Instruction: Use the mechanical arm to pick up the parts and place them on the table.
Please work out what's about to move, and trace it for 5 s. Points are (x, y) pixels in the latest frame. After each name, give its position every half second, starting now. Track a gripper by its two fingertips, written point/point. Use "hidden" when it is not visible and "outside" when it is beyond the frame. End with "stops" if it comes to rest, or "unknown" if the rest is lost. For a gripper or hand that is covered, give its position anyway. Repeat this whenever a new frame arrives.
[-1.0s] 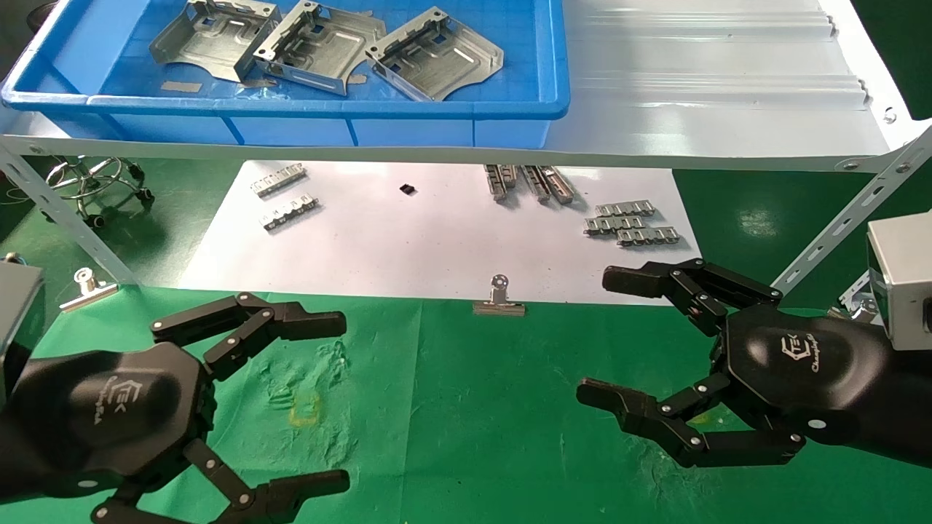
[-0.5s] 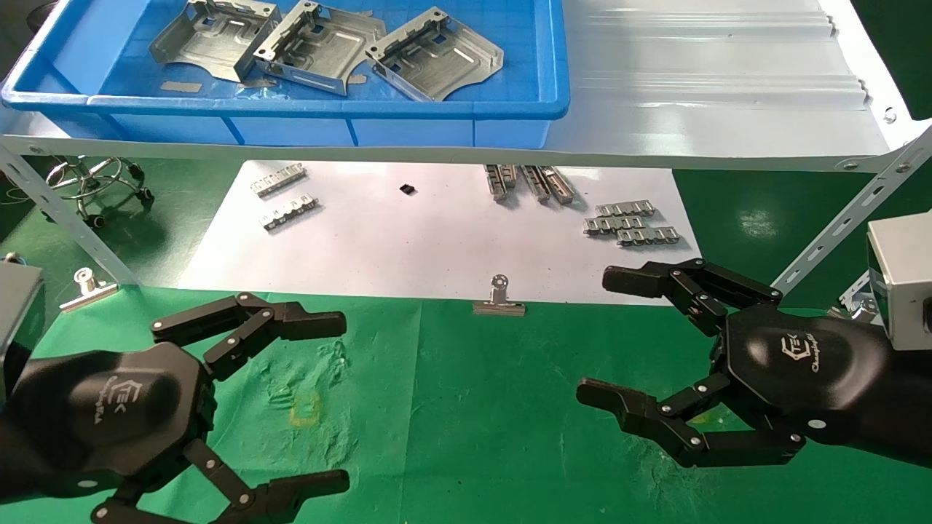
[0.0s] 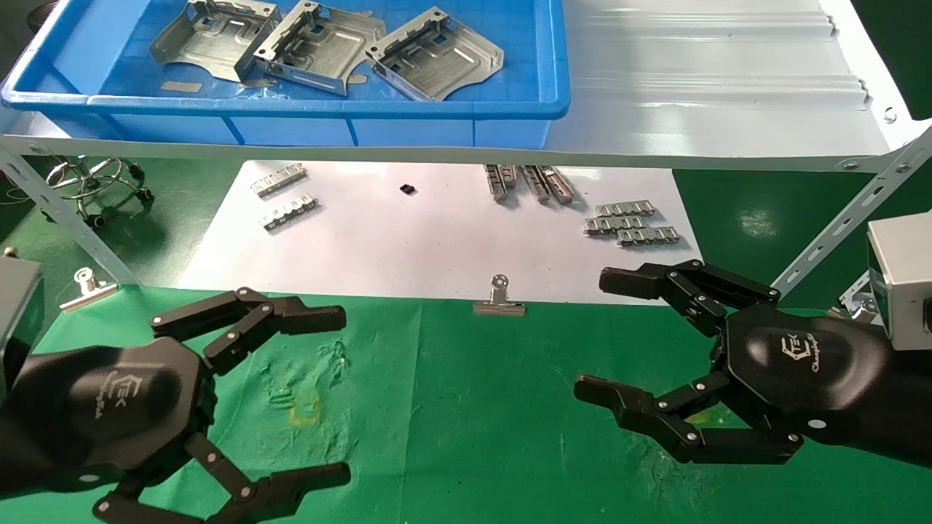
stamped metal bracket: (217, 38) (217, 38) (217, 38) (217, 38) (217, 38) (217, 38) (217, 38) (217, 38) (216, 35) (221, 32) (192, 0)
robot's left gripper: (375, 420)/(362, 300) (405, 273)/(371, 186) (357, 85)/(303, 35) (301, 18)/outside (244, 3)/outside outside (215, 14)/outside (212, 21)/(165, 6) (202, 20)/(180, 12) (187, 7)/(182, 5) outside
robot's right gripper: (631, 374)/(642, 289) (622, 359)/(631, 297) (616, 339)/(620, 311) (616, 327)/(617, 321) stops

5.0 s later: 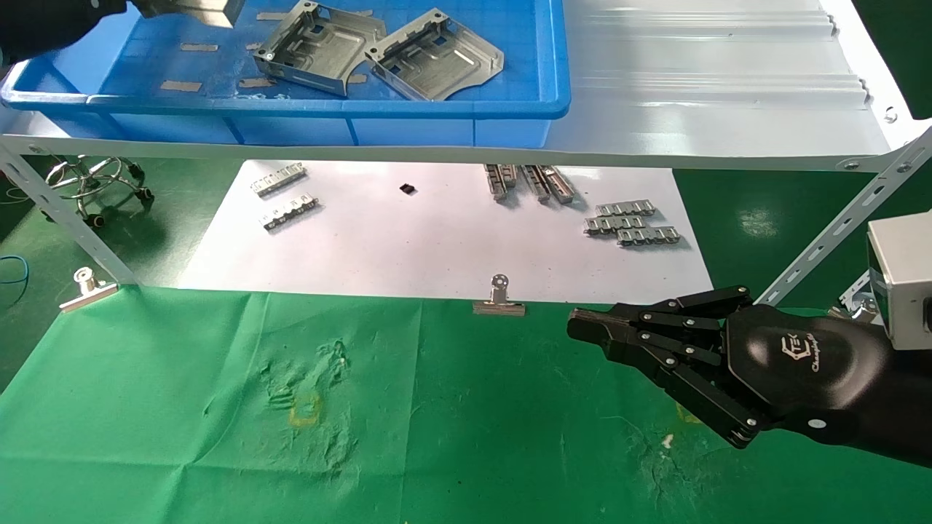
stamped metal bracket: (192, 0) (265, 0) (312, 100) (319, 245) (304, 390) (291, 447) (289, 441) (296, 425) stops
robot's left gripper: outside outside (295, 48)/(293, 44) (313, 188)/(312, 184) (316, 340)/(316, 336) (305, 397)/(306, 393) (305, 384)/(305, 380) (309, 379)/(309, 375) (308, 363)/(310, 348) (333, 347)/(329, 299) (346, 362)/(336, 287)

